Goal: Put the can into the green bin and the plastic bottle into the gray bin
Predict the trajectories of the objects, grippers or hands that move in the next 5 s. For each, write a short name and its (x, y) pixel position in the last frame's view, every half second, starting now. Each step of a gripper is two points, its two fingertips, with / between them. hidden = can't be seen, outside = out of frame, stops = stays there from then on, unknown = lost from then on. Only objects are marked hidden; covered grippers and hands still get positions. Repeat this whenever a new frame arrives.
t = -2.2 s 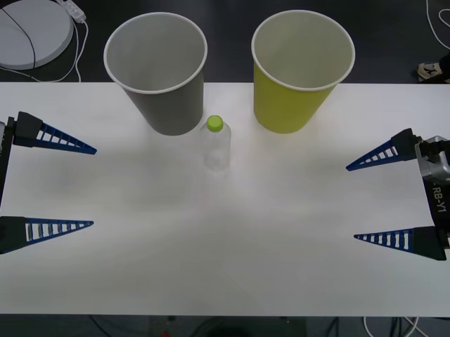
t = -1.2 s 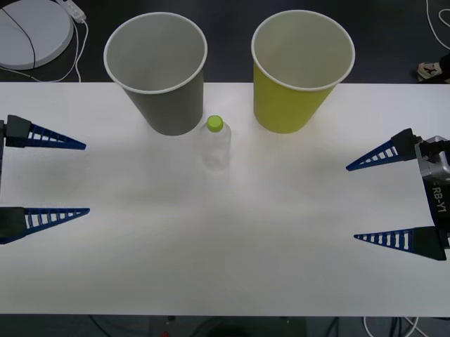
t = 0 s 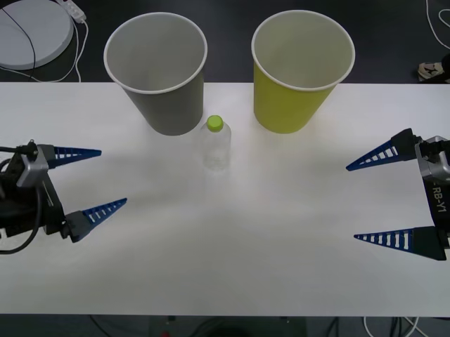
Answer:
robot's left gripper: (124, 200)/(102, 156) (145, 194)/(118, 155) (161, 187)/(132, 150) (171, 184)/(142, 149) (186, 178)/(155, 145) (205, 173)/(175, 139) (211, 169)/(183, 136) (216, 165)/(188, 132) (223, 160)/(195, 127) (230, 156)/(202, 123) (234, 152)/(206, 120)

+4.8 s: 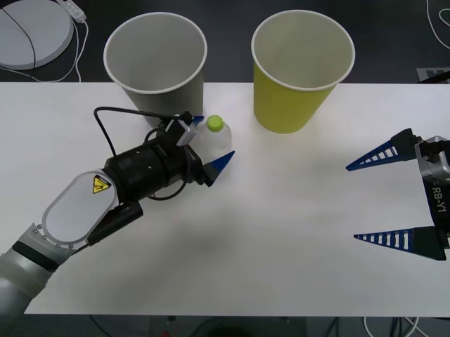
clear plastic bottle with green cap: (216, 143) (216, 143) (216, 143) (216, 143) (217, 140) (214, 140) (207, 142) (200, 141) (191, 141) (167, 149) (142, 155)
robot's left gripper: (232, 153)/(205, 121) (237, 150)/(209, 118) (242, 150)/(213, 118) (237, 145)/(217, 122) (228, 135)/(225, 131) (224, 135)/(220, 131) (219, 139)/(216, 135) (214, 138)/(210, 134) (209, 132)/(205, 127) (183, 140)/(178, 135) (163, 147)/(159, 141)

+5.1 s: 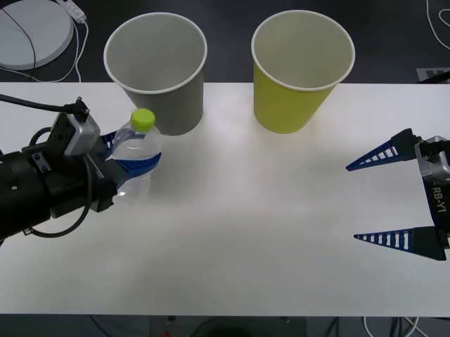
clear plastic bottle with green cap: (136, 157) (104, 158) (72, 159) (43, 151) (25, 127) (24, 102) (35, 80) (45, 58) (62, 40) (86, 26) (109, 12)
robot's left gripper: (154, 149)/(149, 142) (121, 151)/(117, 144) (93, 151)/(89, 145) (69, 146)/(64, 140) (49, 119)/(45, 113) (50, 95)/(46, 89) (54, 76)/(51, 70) (71, 55)/(68, 49) (85, 36)/(82, 30) (104, 17)/(101, 11) (137, 4)/outside

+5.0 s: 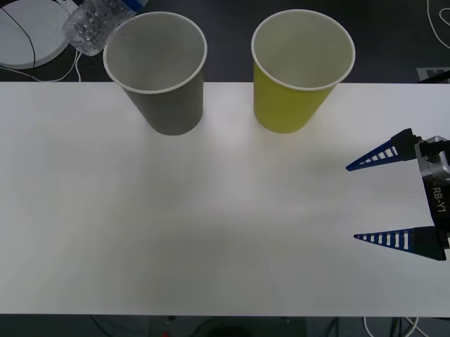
clear plastic bottle with green cap: (109, 12) (134, 8) (145, 11) (151, 15) (169, 71) (174, 79) stops
robot's left gripper: (137, 4)/outside (162, 1)/outside (174, 4)/outside (182, 13)/outside (189, 25)/outside (188, 25)/outside (174, 34)/outside (153, 47)/(137, 6) (129, 71)/(118, 27) (115, 93)/(107, 48) (99, 126)/(93, 76)

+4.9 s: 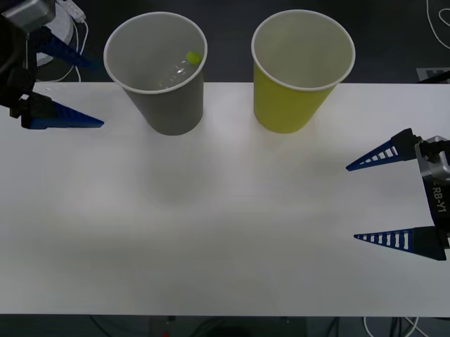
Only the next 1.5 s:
robot's left gripper: (102, 121)/(96, 72) (91, 156)/(90, 103) (103, 186)/(100, 128) (108, 205)/(106, 144)

